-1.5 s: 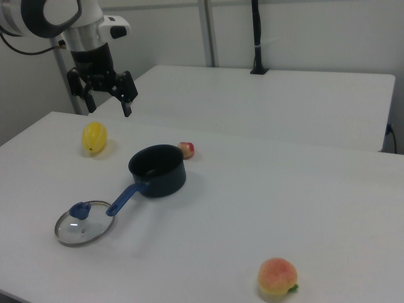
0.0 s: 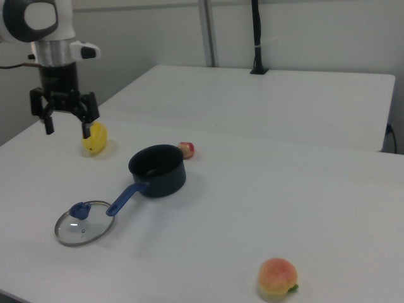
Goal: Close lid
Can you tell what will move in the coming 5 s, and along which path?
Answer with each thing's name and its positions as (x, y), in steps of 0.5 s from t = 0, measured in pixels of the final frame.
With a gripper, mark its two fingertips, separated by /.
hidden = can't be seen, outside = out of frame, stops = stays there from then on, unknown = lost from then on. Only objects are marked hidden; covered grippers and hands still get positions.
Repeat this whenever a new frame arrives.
glass lid with blue knob: (85, 223) (85, 223) (85, 223) (85, 223) (85, 223) (85, 223) (84, 223) (84, 216) (86, 186) (88, 156) (96, 136)
gripper: (87, 138)/(53, 134) (63, 168)/(33, 163) (66, 191)/(41, 185) (79, 205)/(54, 199) (86, 209)/(61, 204) (93, 212)/(69, 208) (93, 215)/(76, 213) (85, 215)/(68, 214) (72, 193)/(55, 191) (70, 149)/(54, 145) (107, 123)/(91, 118)

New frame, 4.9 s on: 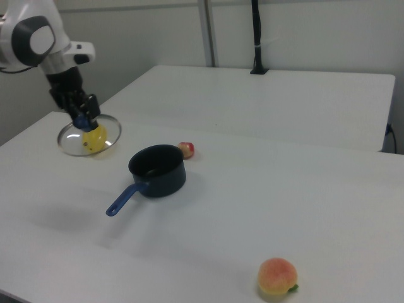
glass lid with blue knob: (89, 134) (113, 140) (138, 146) (151, 151) (153, 155) (154, 158) stops
gripper: (95, 128)/(79, 123) (133, 122)/(118, 116) (154, 135)/(138, 131) (157, 145)/(140, 142) (160, 150)/(143, 148) (161, 151)/(144, 150) (160, 151)/(144, 151) (164, 150)/(140, 149) (158, 123)/(133, 122) (128, 110)/(104, 104) (113, 119)/(89, 110)

